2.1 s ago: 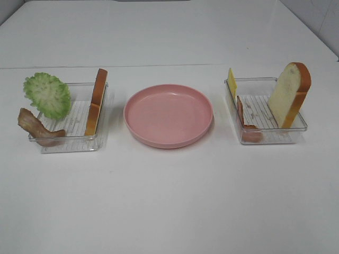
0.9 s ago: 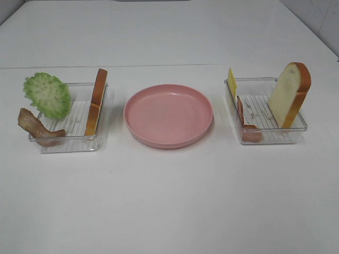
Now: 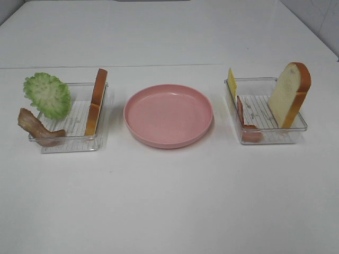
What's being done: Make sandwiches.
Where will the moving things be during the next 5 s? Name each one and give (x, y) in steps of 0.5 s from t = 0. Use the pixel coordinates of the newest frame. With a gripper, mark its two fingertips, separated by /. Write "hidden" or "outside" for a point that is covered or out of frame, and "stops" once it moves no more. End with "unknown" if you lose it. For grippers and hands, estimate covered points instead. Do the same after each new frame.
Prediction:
white bread slice: (96, 103) (96, 103) (96, 103) (96, 103) (96, 103) (96, 103) (96, 103) (96, 103) (96, 103) (95, 97) (104, 79)
left gripper: outside outside outside outside (53, 57)/(96, 57) (84, 70)/(122, 70) (90, 79)/(126, 80) (91, 83)/(123, 85) (93, 86)/(115, 89) (94, 76)/(108, 79) (97, 54)/(111, 57)

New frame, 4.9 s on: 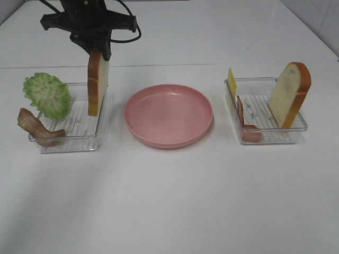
white bread slice: (98, 81) (119, 74) (141, 73) (169, 98) (178, 103) (179, 104) (174, 106) (169, 112) (166, 116) stops
left gripper: (92, 56)/(107, 60) (110, 49)/(124, 51) (129, 48)/(142, 47) (154, 76)/(166, 74) (164, 84)/(175, 80) (162, 86)/(178, 80) (150, 88)/(178, 80) (143, 87)/(172, 87) (137, 77)/(168, 82) (132, 48)/(167, 53) outside

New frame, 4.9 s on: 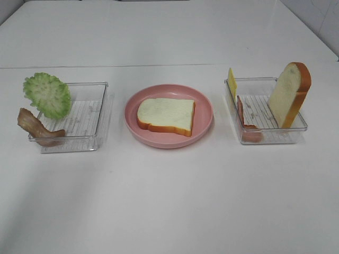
green lettuce leaf: (48, 96) (48, 96) (48, 96) (48, 96) (49, 96) (50, 92) (66, 64) (134, 49) (187, 67) (187, 93) (177, 105)
left gripper: outside outside (12, 68)/(51, 68) (22, 89)/(53, 90) (31, 90)/(46, 92) (38, 86)/(44, 88) (61, 58)/(65, 60) (129, 45)/(132, 45) (183, 64)/(186, 62) (182, 89)/(186, 89) (169, 98)/(175, 98)

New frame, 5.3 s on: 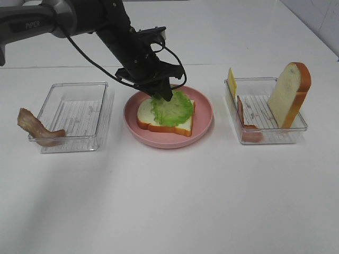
brown bacon strip: (40, 130) (40, 130) (40, 130) (40, 130) (40, 130) (40, 130) (40, 130) (40, 130) (41, 128) (60, 88) (105, 59)
left gripper: (164, 99)/(169, 101) (132, 89)/(156, 93) (106, 75)/(135, 81) (55, 63)/(87, 66) (0, 91)/(35, 93) (1, 114)/(32, 114) (10, 122)/(40, 121) (21, 125)/(36, 125) (27, 119)/(32, 121) (49, 79)/(53, 80) (99, 50)/(103, 50)

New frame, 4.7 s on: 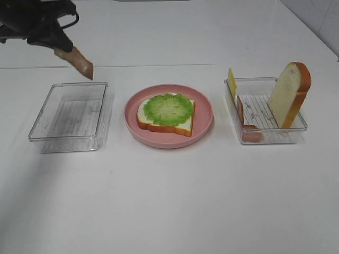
brown bacon strip: (75, 60) (131, 59) (163, 71) (167, 87) (171, 104) (166, 106) (159, 106) stops
left gripper: (66, 51)/(70, 51) (128, 50)/(132, 49) (158, 62)/(162, 62) (157, 79)/(162, 78) (157, 95)/(162, 95) (147, 95)/(164, 93) (137, 93)/(166, 87) (93, 56)/(130, 54) (49, 19)/(93, 22) (8, 53)/(39, 56) outside

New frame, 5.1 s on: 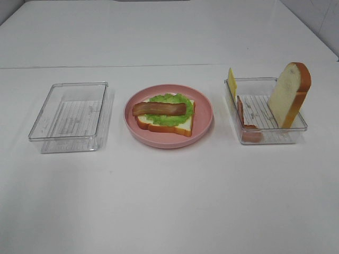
reddish bacon strip: (246, 123) (246, 123) (246, 123) (246, 123) (246, 123) (246, 123) (246, 123) (248, 124) (239, 97) (195, 84) (146, 75)
right gripper: outside outside outside (319, 50)/(338, 59) (263, 66)/(299, 72) (231, 87)/(263, 88) (230, 111)/(253, 111) (238, 115)/(243, 115) (235, 85)/(239, 86) (194, 71)/(197, 73) (147, 60)/(149, 63)

